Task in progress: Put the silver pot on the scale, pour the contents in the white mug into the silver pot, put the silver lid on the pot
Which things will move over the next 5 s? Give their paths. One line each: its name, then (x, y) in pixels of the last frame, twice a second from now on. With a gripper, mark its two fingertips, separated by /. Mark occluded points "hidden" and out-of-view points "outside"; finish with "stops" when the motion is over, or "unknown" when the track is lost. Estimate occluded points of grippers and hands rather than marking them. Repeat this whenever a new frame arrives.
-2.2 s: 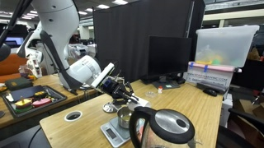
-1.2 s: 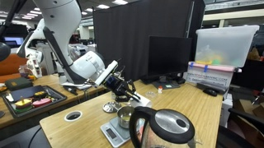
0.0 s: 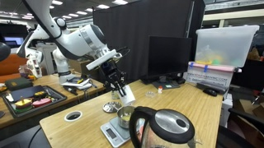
white mug: (126, 95) (108, 91) (92, 98) (82, 108) (79, 113) (79, 115) stops
gripper: (125, 95)/(124, 96) (108, 92)/(106, 93) (90, 100)/(88, 101) (80, 109)/(79, 109) (78, 119)/(76, 119) (86, 117)/(74, 117) (99, 98)/(80, 102) (103, 84)/(86, 91) (110, 89)/(96, 94) (112, 89)/(98, 94) (109, 91)/(95, 96)

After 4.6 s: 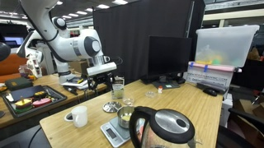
silver lid: (112, 107) (112, 107) (112, 107) (112, 107) (112, 107) (113, 107) (114, 107) (115, 106) (114, 104) (115, 97) (123, 97)
gripper: (112, 89)/(98, 94) (110, 92)/(96, 97) (116, 93)/(104, 99) (116, 97)/(105, 103) (117, 98)/(107, 103) (119, 101)/(109, 106) (118, 102)/(112, 106) (115, 104)/(114, 105) (115, 102)/(115, 103) (115, 94)/(114, 95) (124, 95)/(124, 95)

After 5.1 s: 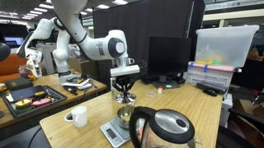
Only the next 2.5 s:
silver lid: (125, 98) (127, 106) (127, 109) stops
gripper: (127, 96)/(126, 97) (129, 104)/(128, 104) (130, 108)/(129, 108) (131, 108)/(126, 108) (138, 101)/(125, 103) (129, 80)/(115, 85)

